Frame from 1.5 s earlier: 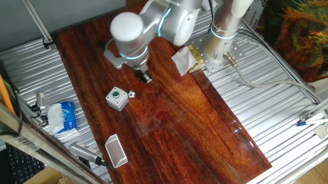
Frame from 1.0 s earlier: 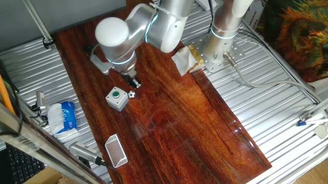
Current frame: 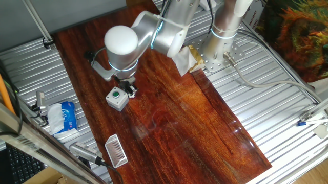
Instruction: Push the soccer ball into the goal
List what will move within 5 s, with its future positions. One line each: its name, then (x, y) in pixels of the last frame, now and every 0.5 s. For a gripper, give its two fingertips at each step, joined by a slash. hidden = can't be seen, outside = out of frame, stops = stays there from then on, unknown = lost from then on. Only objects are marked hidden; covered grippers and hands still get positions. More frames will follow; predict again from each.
small black and white soccer ball: (131, 94) (131, 94) (132, 94) (135, 92) (140, 89) (145, 86) stops
gripper: (126, 92)/(126, 92) (125, 92)/(125, 92) (125, 93)/(125, 93) (130, 91)/(130, 91) (131, 89)/(131, 89) (132, 88)/(132, 88) (133, 87)/(133, 87) (135, 85)/(135, 85) stops

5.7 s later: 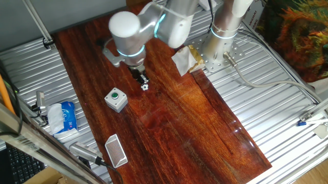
small black and white soccer ball: (145, 86) (145, 86) (145, 88) (148, 94) (153, 103) (154, 109) (155, 118) (159, 132) (162, 144) (160, 149) (157, 140)
gripper: (141, 83)/(141, 83) (141, 82)/(141, 82) (141, 84)/(141, 84) (143, 87)/(143, 87) (147, 95)/(147, 95) (152, 102)/(152, 102) (155, 107)/(155, 107) (156, 108)/(156, 108) (156, 107)/(156, 107) (157, 106)/(157, 106) (158, 110)/(158, 110)

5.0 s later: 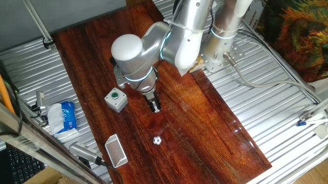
small black and white soccer ball: (157, 140) (155, 135) (156, 137) (155, 136) (155, 136) (155, 136) (155, 136) (154, 138) (148, 144) (143, 147) (140, 149)
gripper: (158, 110)/(158, 110) (162, 113)/(162, 113) (163, 113)/(163, 113) (169, 118)/(169, 118) (170, 121)/(170, 121) (166, 126)/(166, 126) (164, 130)/(164, 130) (159, 133)/(159, 133) (152, 133)/(152, 133) stops

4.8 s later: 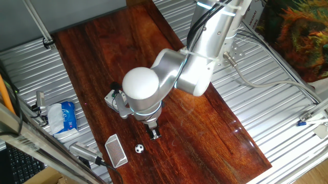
small black and white soccer ball: (139, 149) (140, 149) (141, 150) (141, 150) (141, 150) (141, 150) (140, 150) (138, 152) (136, 153) (132, 155) (131, 156)
gripper: (153, 132)/(153, 132) (153, 132)/(153, 132) (153, 132)/(153, 132) (153, 131)/(153, 131) (153, 132)/(153, 132) (153, 138)/(153, 138) (152, 144)/(152, 144) (150, 146)/(150, 146) (143, 149)/(143, 149) (130, 146)/(130, 146) (131, 147)/(131, 147)

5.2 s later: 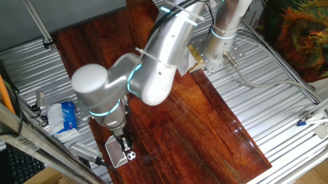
small black and white soccer ball: (131, 155) (130, 161) (131, 168) (131, 163) stops
gripper: (131, 147)/(131, 147) (135, 154)/(135, 154) (138, 152)/(138, 152) (139, 152)/(139, 152) (140, 151)/(140, 151) (141, 154)/(141, 154) stops

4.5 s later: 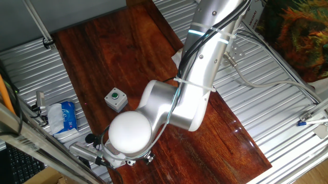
small black and white soccer ball: (131, 161) (131, 161) (131, 161) hidden hidden hidden hidden hidden hidden hidden (128, 154)
gripper: (141, 152)/(141, 152) (142, 154)/(142, 154) (144, 159)/(144, 159) (143, 163)/(143, 163) (141, 165)/(141, 165) (140, 166)/(140, 166) (138, 162)/(138, 162) (137, 157)/(137, 157) (136, 156)/(136, 156) (136, 152)/(136, 152) (137, 151)/(137, 151)

